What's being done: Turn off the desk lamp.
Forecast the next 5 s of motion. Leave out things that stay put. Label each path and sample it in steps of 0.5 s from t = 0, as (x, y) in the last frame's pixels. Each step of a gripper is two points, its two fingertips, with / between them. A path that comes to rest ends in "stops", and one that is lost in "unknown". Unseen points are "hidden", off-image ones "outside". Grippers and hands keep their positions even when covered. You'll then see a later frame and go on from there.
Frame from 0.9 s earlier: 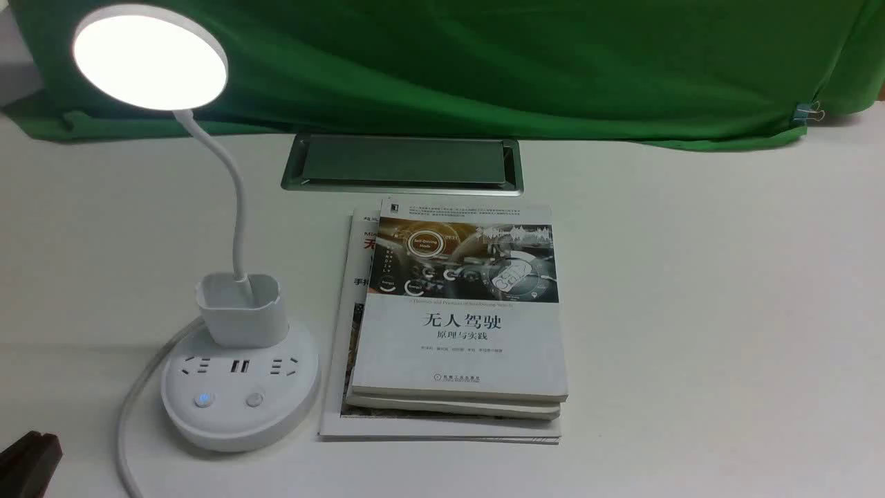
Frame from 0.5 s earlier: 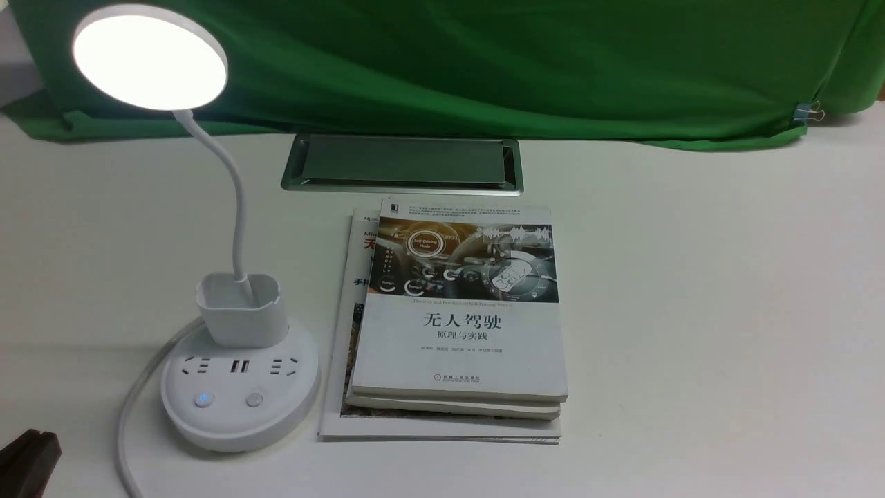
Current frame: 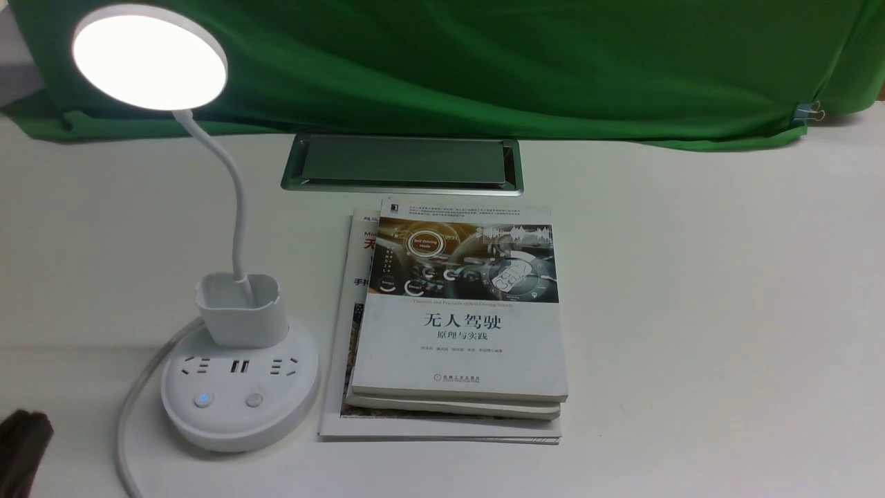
robot's left gripper: (31, 419)/(34, 420) outside (56, 303)/(59, 303) (231, 355)/(233, 356) (247, 355)/(249, 356) (260, 395)/(262, 396) (259, 402)/(261, 403) (258, 372)/(260, 373) (257, 391)/(259, 392) (265, 396)/(267, 397) (262, 303)/(264, 304)

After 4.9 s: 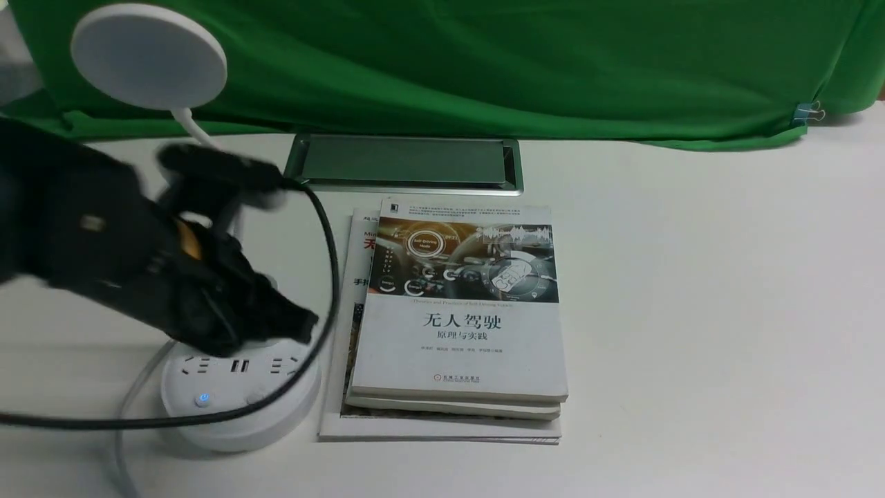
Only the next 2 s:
robot's left gripper: (265, 326)/(268, 326) (226, 157)/(229, 158) (172, 86)/(175, 87) (79, 421)/(82, 422) (70, 469)/(73, 470)

